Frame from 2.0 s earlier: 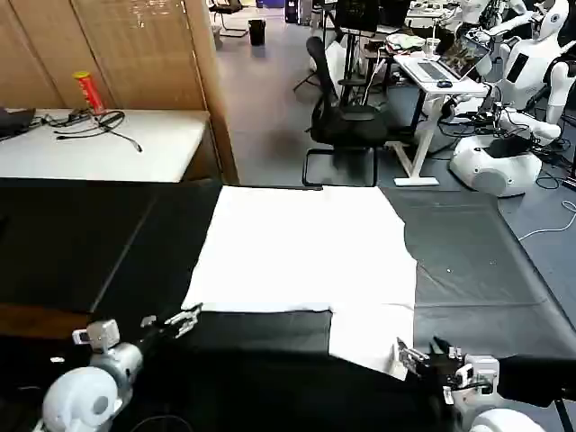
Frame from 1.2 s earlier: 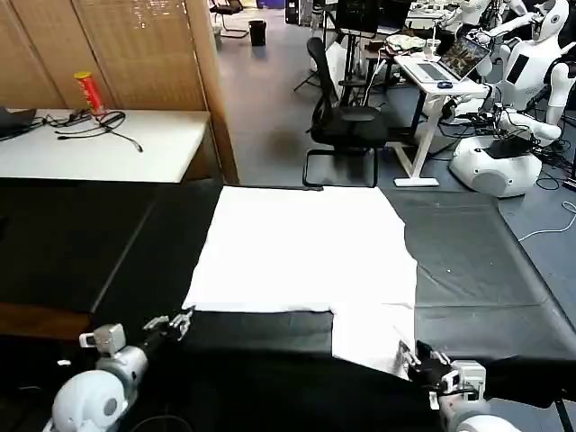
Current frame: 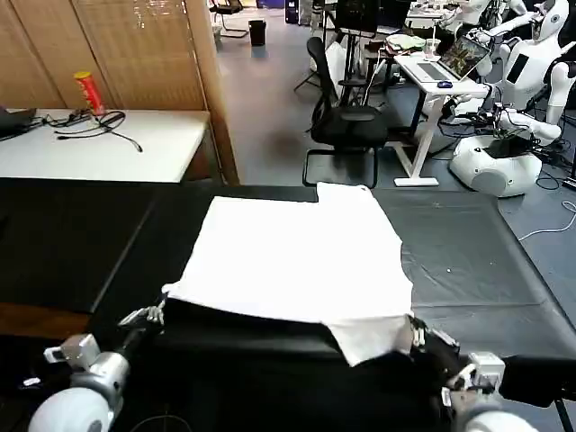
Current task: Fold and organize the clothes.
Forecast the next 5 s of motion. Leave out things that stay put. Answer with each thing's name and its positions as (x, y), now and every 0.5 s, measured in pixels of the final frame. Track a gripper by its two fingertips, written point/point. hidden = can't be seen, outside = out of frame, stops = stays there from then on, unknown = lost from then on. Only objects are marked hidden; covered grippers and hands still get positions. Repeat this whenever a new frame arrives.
white T-shirt: (301, 266) (301, 247) (301, 244) (300, 242) (300, 242) (300, 242) (299, 247) (296, 259) (290, 274) (283, 283) (283, 283)
robot's left gripper: (169, 294)/(169, 294) (188, 271)/(188, 271) (190, 258)/(190, 258) (176, 252)/(204, 250) (172, 258)/(200, 257) (177, 277)/(204, 275) (188, 282)/(188, 282) (181, 290)/(181, 290) (168, 320)/(168, 320) (138, 335)/(172, 337) (127, 300)/(160, 297)
robot's right gripper: (410, 285)/(410, 285) (395, 258)/(395, 258) (390, 250)/(391, 250) (371, 250)/(398, 248) (382, 265)/(411, 261) (387, 289)/(413, 286) (391, 291)/(397, 290) (403, 312)/(405, 312) (399, 326)/(401, 326) (379, 333)/(411, 325) (369, 276)/(400, 269)

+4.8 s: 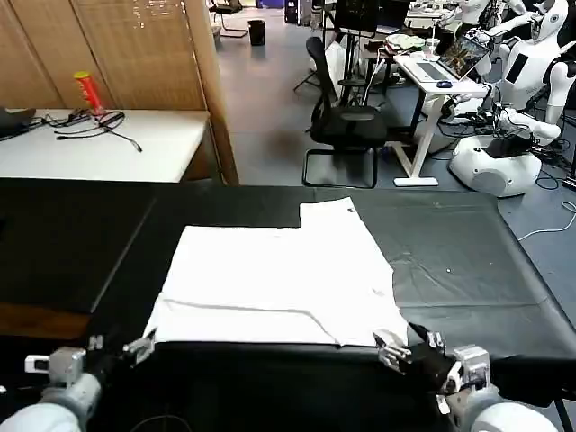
white T-shirt: (283, 283) (283, 283) (283, 283) (283, 283) (283, 283) (283, 283) (281, 282) (277, 280) (275, 283) (274, 297) (274, 303)
robot's left gripper: (128, 329)/(163, 330) (142, 251)/(171, 246) (166, 223)/(192, 220) (177, 224)/(201, 221) (183, 227)/(200, 225) (192, 229)/(196, 229) (192, 224)/(194, 224) (184, 217)/(186, 217) (170, 223)/(172, 223) (162, 250)/(164, 250) (164, 283)/(165, 284)
robot's right gripper: (373, 311)/(405, 302) (364, 232)/(392, 228) (356, 206)/(382, 203) (350, 209)/(374, 208) (348, 212)/(371, 213) (350, 215)/(369, 216) (360, 208)/(360, 208) (369, 200)/(369, 200) (379, 219)/(379, 219) (387, 252)/(387, 252) (386, 284)/(386, 284)

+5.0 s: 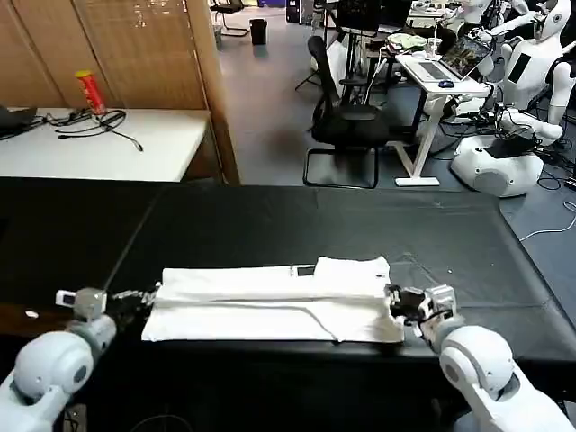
robot's left gripper: (164, 285)/(165, 285) (149, 300)/(179, 305) (151, 266)/(181, 266) (153, 270)/(180, 267) (167, 274)/(169, 273) (173, 264)/(173, 264) (156, 250)/(183, 248) (153, 258)/(180, 254) (152, 282)/(180, 278) (156, 284)/(182, 280) (170, 284)/(179, 283)
robot's right gripper: (386, 285)/(386, 285) (370, 295)/(399, 285) (371, 254)/(400, 250) (366, 253)/(393, 253) (379, 260)/(381, 260) (381, 255)/(383, 256) (373, 255)/(401, 256) stops

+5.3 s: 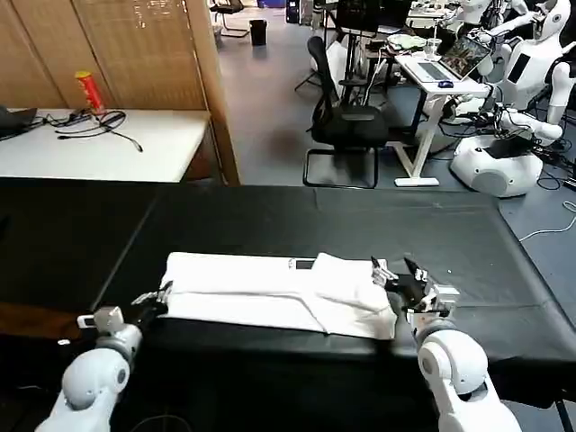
white T-shirt: (273, 293) (240, 290) (225, 288) (248, 289) (261, 291) (264, 291) (268, 291) stops
robot's left gripper: (176, 284)/(176, 284) (142, 276)/(142, 276) (127, 269)/(127, 269) (221, 259)/(221, 259) (281, 273)/(281, 273) (295, 274)/(295, 274) (305, 269)/(305, 269) (299, 273)/(325, 277) (267, 242)/(294, 245) (225, 243)/(254, 249) (223, 252)/(252, 257)
robot's right gripper: (375, 251)/(405, 253) (379, 250)/(409, 251) (378, 251)/(408, 253) (392, 261)/(423, 264) (396, 263)/(427, 267) (392, 264)/(423, 267) (388, 263)/(419, 266) (379, 263)/(410, 263) (332, 267)/(361, 258) (293, 276)/(319, 259) (315, 256)/(342, 247)

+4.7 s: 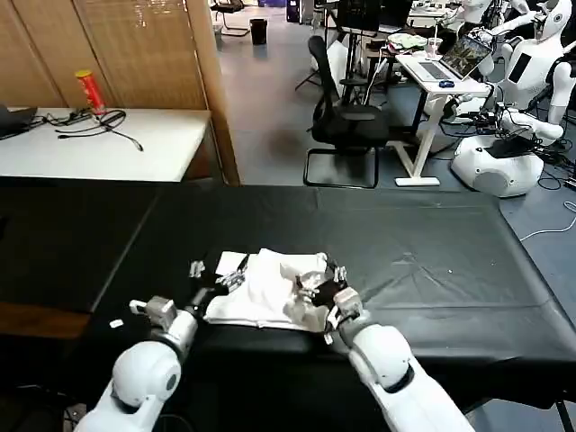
white T-shirt: (269, 291) (269, 291) (269, 291) (269, 291) (269, 291) (269, 291) (269, 291) (269, 291) (255, 289) (220, 277) (176, 259)
robot's left gripper: (222, 248)/(252, 253) (222, 253)/(251, 258) (219, 255)/(248, 260) (219, 260)/(249, 265) (216, 262)/(246, 267) (211, 261)/(240, 265) (203, 276)/(226, 271) (212, 279)/(224, 275) (216, 274)/(216, 274) (161, 251)/(161, 251) (114, 217)/(114, 217)
robot's right gripper: (296, 273)/(322, 257) (325, 253)/(353, 247) (298, 280)/(326, 268) (279, 301)/(306, 283) (306, 297)/(336, 285) (344, 312)/(377, 307) (365, 276)/(401, 275) (366, 273)/(403, 272) (366, 272)/(402, 271) (363, 271)/(399, 269) (359, 274)/(394, 272)

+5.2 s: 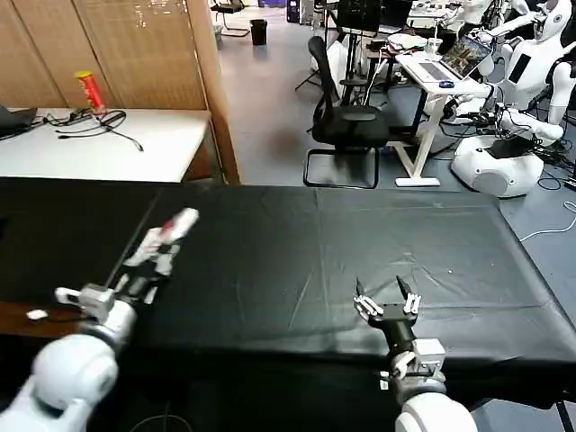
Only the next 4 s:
white T-shirt: (158, 252) (225, 281) (238, 293) (238, 293) (268, 289) (278, 289) (288, 289) stops
robot's left gripper: (157, 236)/(157, 236) (242, 264)/(272, 273) (249, 253)/(279, 267) (237, 257)/(268, 272) (231, 260)/(262, 274) (215, 266)/(247, 277) (207, 279)/(239, 287) (181, 312)/(214, 316) (159, 342)/(194, 345)
robot's right gripper: (360, 274)/(395, 272) (335, 282)/(367, 280) (294, 297)/(323, 294) (293, 303)/(295, 303) (315, 287)/(316, 286) (340, 276)/(369, 272) (364, 274)/(398, 268) (388, 315)/(426, 313) (389, 363)/(430, 363)

